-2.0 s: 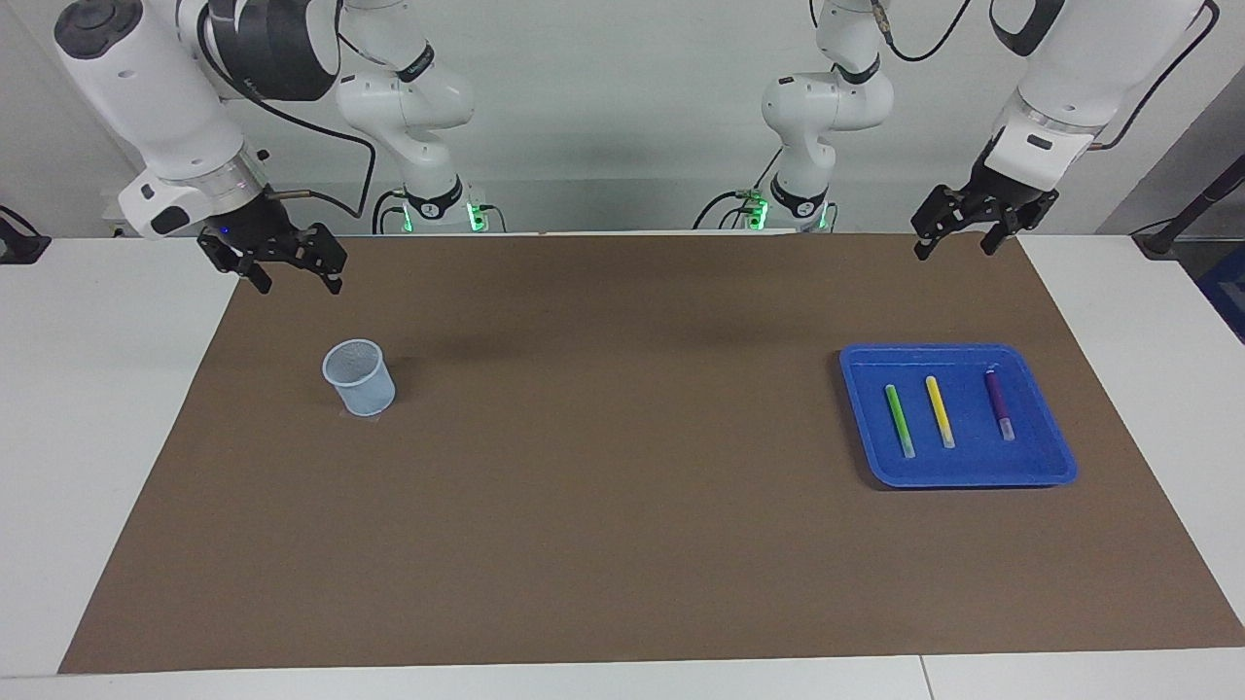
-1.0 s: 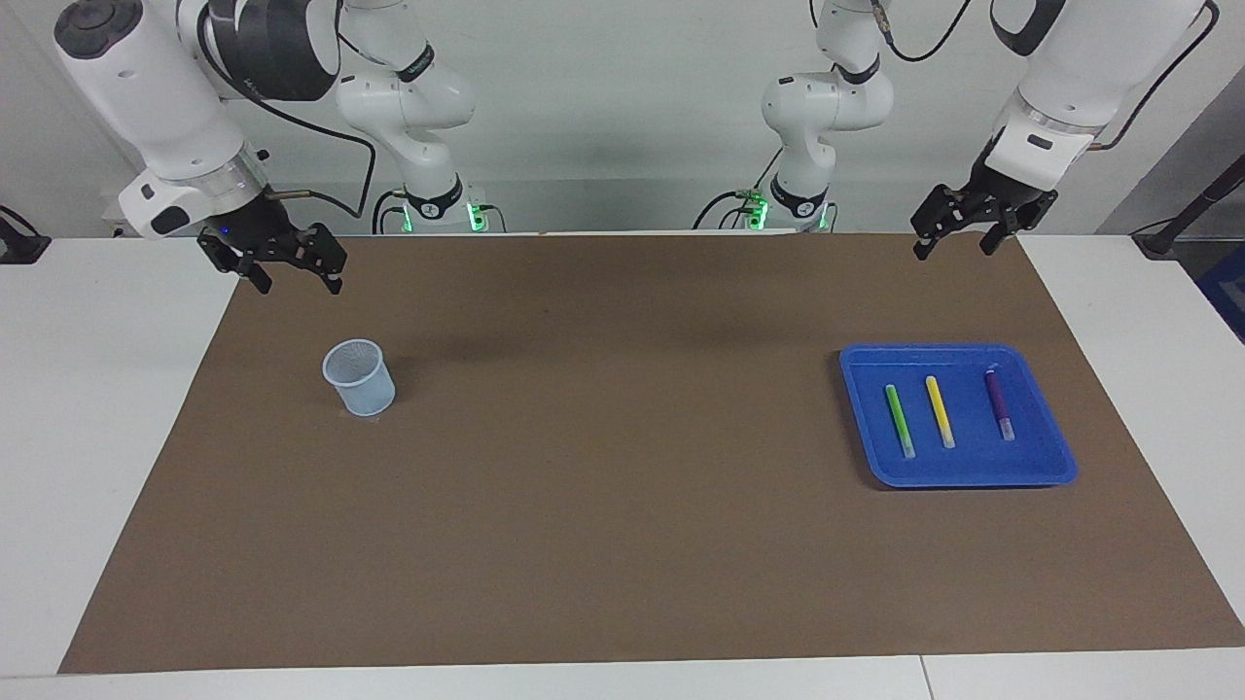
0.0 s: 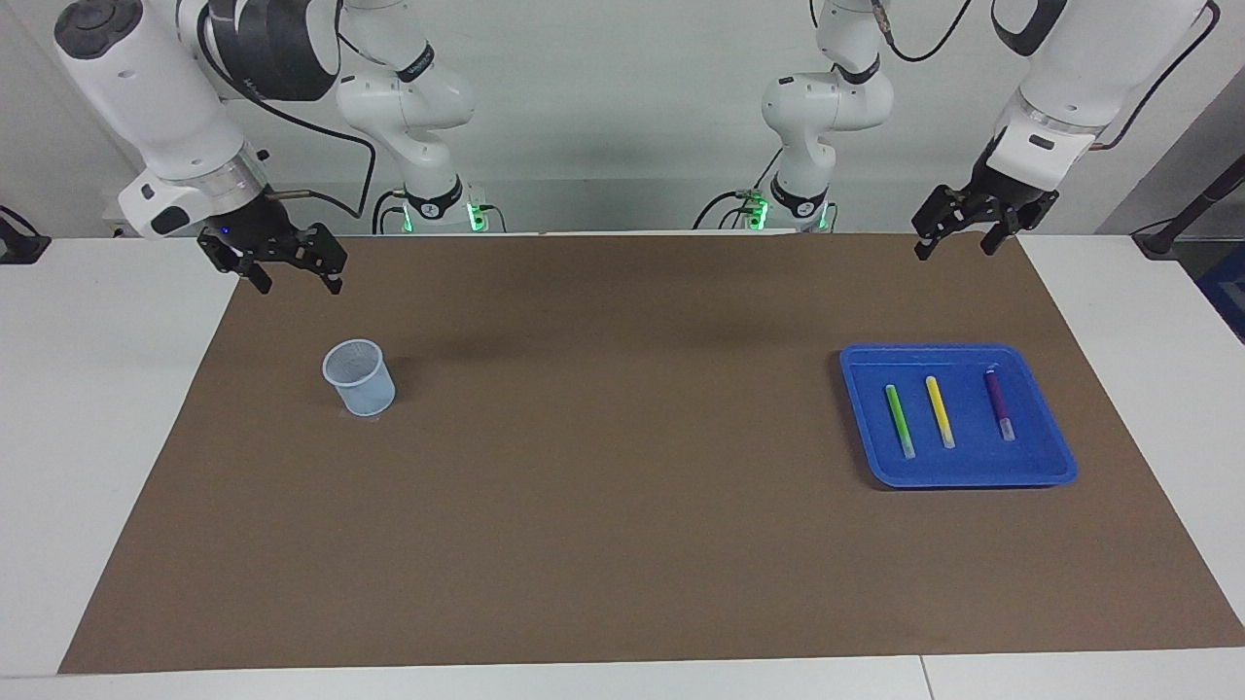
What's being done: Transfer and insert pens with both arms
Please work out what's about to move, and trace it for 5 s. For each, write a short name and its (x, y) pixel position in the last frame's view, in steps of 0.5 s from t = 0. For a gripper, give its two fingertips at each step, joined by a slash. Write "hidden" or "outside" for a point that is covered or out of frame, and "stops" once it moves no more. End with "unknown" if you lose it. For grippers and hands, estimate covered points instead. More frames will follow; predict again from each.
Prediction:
robot's left gripper: (925, 254)/(986, 248) (926, 252)/(988, 246) (928, 252)/(989, 246) (929, 271)/(986, 264) (912, 294)/(967, 288) (909, 323)/(962, 317) (902, 365)/(954, 360) (892, 400)/(942, 395) (879, 421)/(927, 416) (883, 428)/(919, 425) (896, 432)/(909, 431)

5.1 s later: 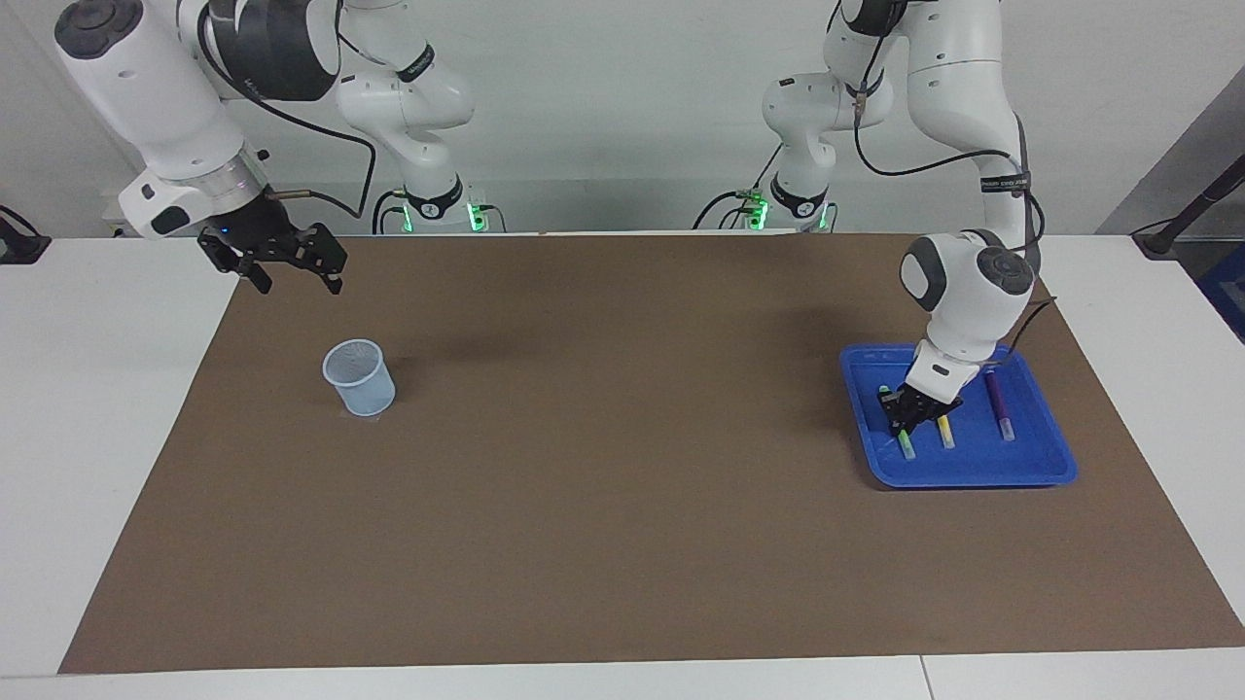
green pen: (899, 422) (899, 422) (897, 399) (863, 388) (799, 356) (762, 340) (728, 322) (720, 317) stops
robot's left gripper: (897, 432)/(906, 432) (898, 431)/(907, 430) (899, 412)/(908, 409) (842, 386)/(847, 380) (788, 364)/(789, 355) (750, 343)/(749, 333) (732, 332)/(732, 323) stops
robot's right gripper: (269, 289)/(335, 290) (273, 289)/(339, 289) (326, 292)/(391, 285) (408, 299)/(464, 285) (507, 295)/(557, 286) (565, 303)/(606, 298) (631, 303)/(672, 298) (662, 295)/(705, 287) (684, 304)/(724, 297) (694, 305)/(721, 300) (705, 305)/(714, 304)

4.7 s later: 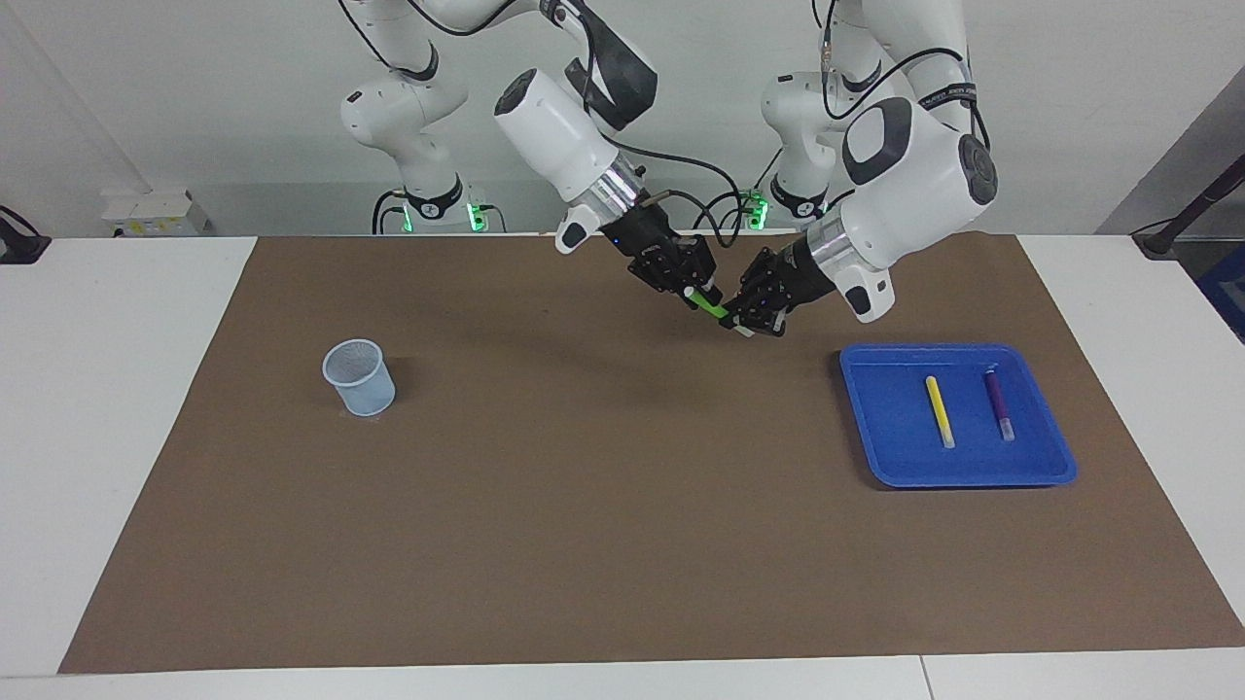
green pen: (718, 313) (718, 311) (712, 311) (647, 310) (536, 294) (420, 302) (349, 325) (335, 344) (357, 348) (364, 363) (360, 370)
robot's left gripper: (727, 325)/(727, 315) (728, 324)/(728, 314) (728, 327)/(729, 305) (728, 319)/(732, 295) (768, 302)/(788, 291) (866, 314)/(893, 314) (938, 335)/(968, 336) (957, 369)/(987, 370) (951, 400)/(979, 401) (942, 417)/(970, 419) (939, 426)/(966, 427)
robot's right gripper: (702, 306)/(716, 303) (705, 305)/(713, 304) (702, 307)/(710, 306) (633, 309)/(643, 308) (464, 287)/(475, 283) (366, 310)/(376, 304) (349, 330)/(359, 324) (331, 343)/(341, 336) (347, 339)/(358, 333) (353, 347)/(392, 325) (392, 340)/(432, 318)

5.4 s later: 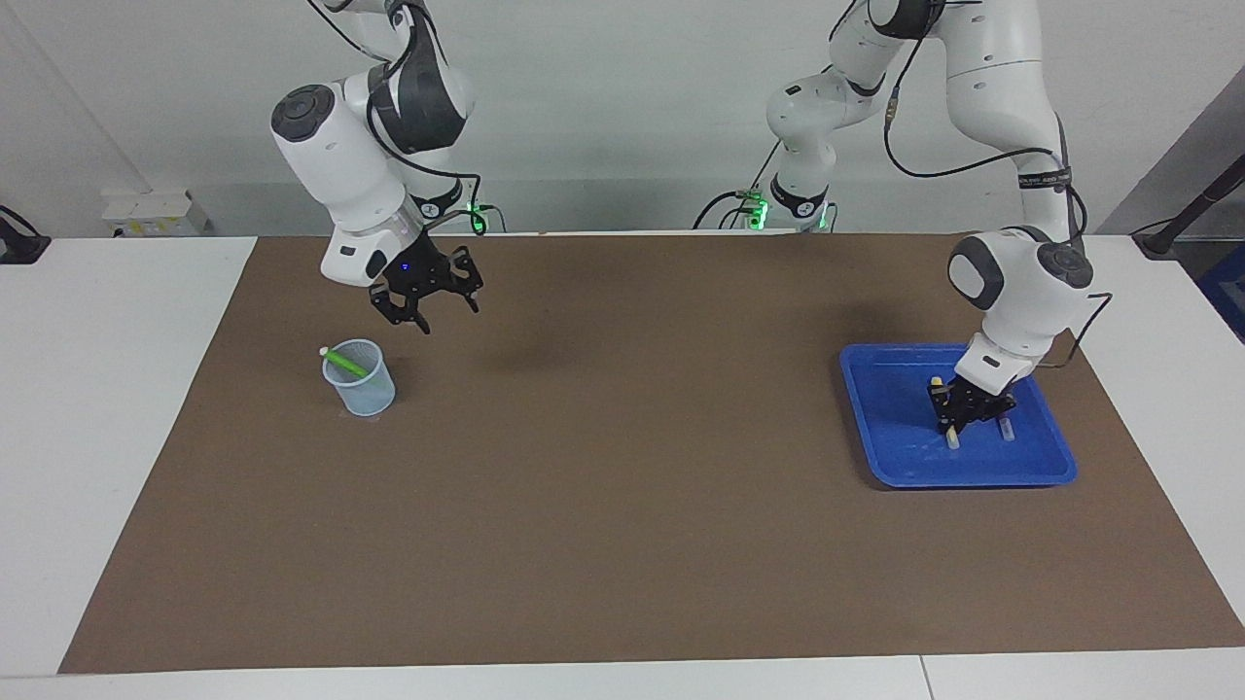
yellow pen: (945, 412) (941, 407) (936, 391) (908, 372) (835, 340) (780, 311) (753, 291) (742, 286) stops
robot's left gripper: (947, 429)/(956, 430) (945, 425)/(954, 425) (937, 410)/(946, 409) (900, 385)/(906, 382) (833, 362)/(836, 355) (790, 333)/(790, 324) (769, 308)/(768, 299) (756, 303)/(755, 294) stops
robot's right gripper: (430, 330)/(472, 311) (500, 308)/(543, 300) (547, 296)/(587, 296) (587, 287)/(630, 287) (592, 285)/(637, 283) (610, 275)/(654, 270) (673, 265)/(715, 257) (705, 281)/(748, 272) (714, 283)/(748, 276) (726, 285)/(741, 282) (728, 286)/(737, 284)

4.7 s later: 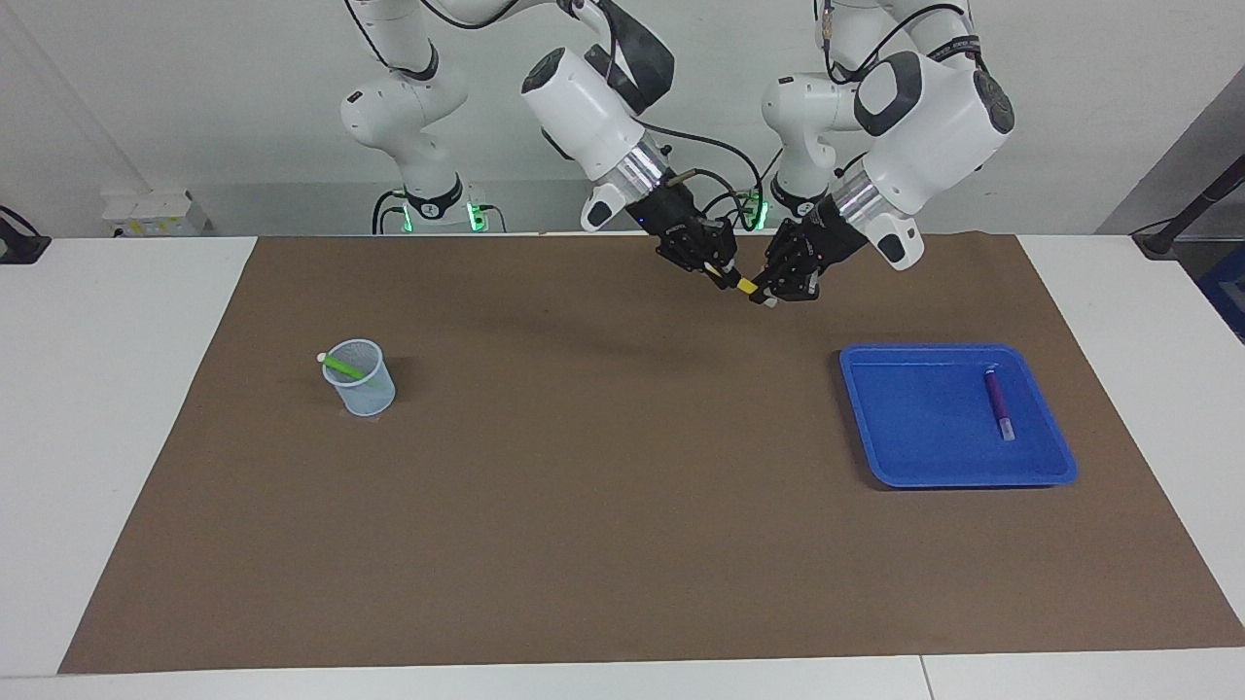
yellow pen: (739, 282) (735, 284) (692, 290) (551, 299) (421, 303) (360, 322) (353, 339) (362, 360) (366, 369) stops
robot's left gripper: (757, 300)/(755, 292) (757, 303)/(755, 286) (758, 303)/(756, 280) (791, 294)/(805, 281) (869, 295)/(894, 292) (953, 313)/(983, 315) (977, 352)/(1008, 355) (988, 385)/(1018, 387) (996, 406)/(1027, 409) (996, 415)/(1022, 418) (1003, 417)/(1013, 418)
robot's right gripper: (728, 286)/(737, 284) (727, 286)/(736, 285) (678, 304)/(688, 302) (549, 304)/(560, 300) (408, 311)/(419, 306) (355, 333)/(366, 326) (344, 344)/(355, 338) (346, 347)/(357, 340) (349, 351)/(387, 328) (385, 346)/(423, 324) (428, 336)/(471, 315)

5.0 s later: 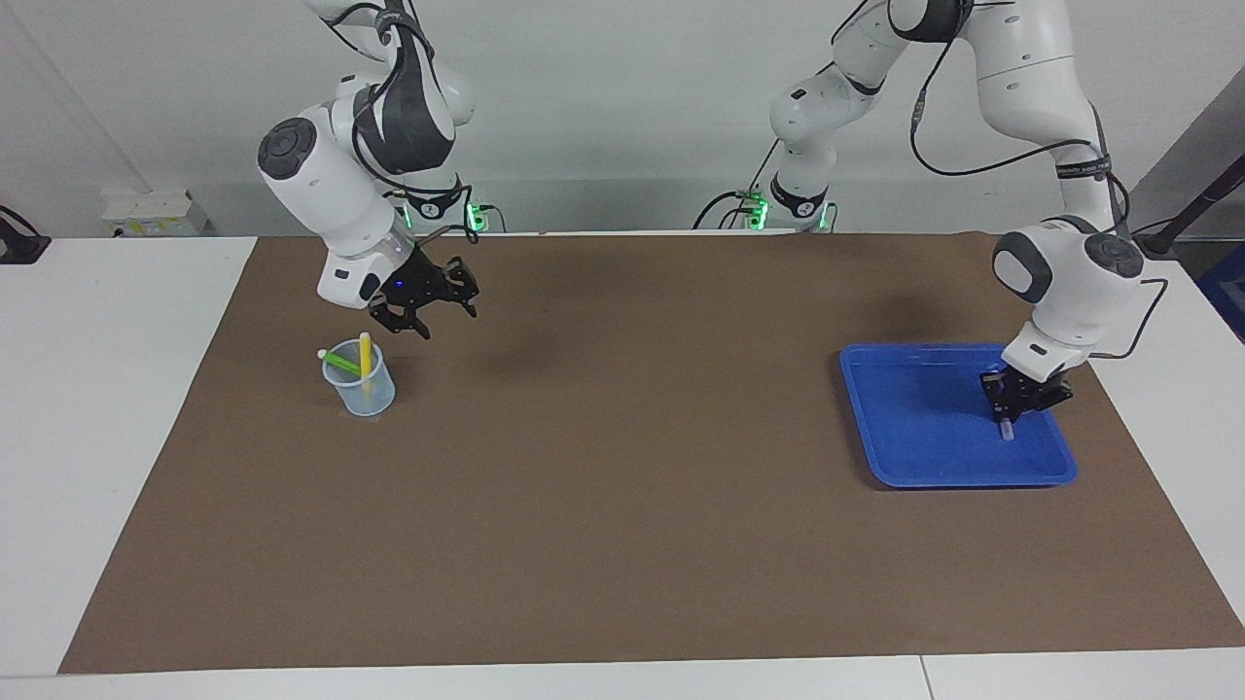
purple pen: (998, 404) (984, 394) (941, 378) (862, 365) (816, 341) (774, 319) (760, 303) (758, 302) (756, 304) (754, 306) (746, 313)
robot's left gripper: (1003, 417)/(1013, 418) (987, 409)/(997, 408) (945, 393)/(951, 390) (875, 381)/(879, 375) (815, 357)/(816, 350) (782, 331)/(782, 324) (773, 318)/(772, 310) (772, 317)/(771, 310) (771, 316)/(770, 308) (772, 317)/(770, 307) (779, 323)/(778, 288)
robot's right gripper: (428, 336)/(471, 315) (459, 326)/(501, 310) (483, 322)/(524, 309) (556, 309)/(594, 298) (631, 297)/(663, 290) (685, 292)/(718, 283) (712, 285)/(743, 276) (725, 292)/(753, 284) (739, 290)/(747, 287) (738, 290)/(746, 288) (731, 300)/(739, 298)

